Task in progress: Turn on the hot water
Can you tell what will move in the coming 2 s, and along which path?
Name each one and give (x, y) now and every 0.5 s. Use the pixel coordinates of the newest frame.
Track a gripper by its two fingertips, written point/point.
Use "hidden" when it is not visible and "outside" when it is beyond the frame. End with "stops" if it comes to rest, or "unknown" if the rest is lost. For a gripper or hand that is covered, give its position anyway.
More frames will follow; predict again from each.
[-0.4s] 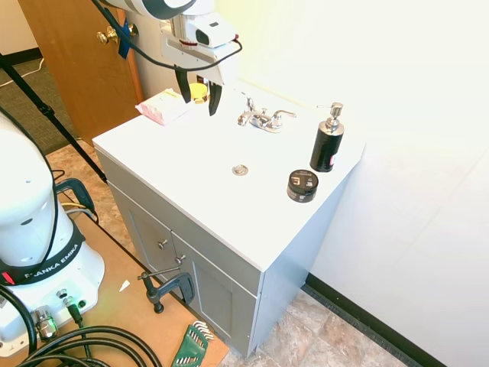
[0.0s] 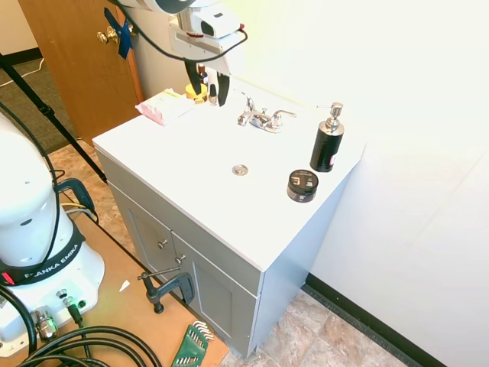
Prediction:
white gripper with black fingers: (199, 94)/(222, 106) (230, 84)/(249, 93) (242, 87)/(259, 95) (240, 99)/(259, 106) (239, 110)/(257, 116)

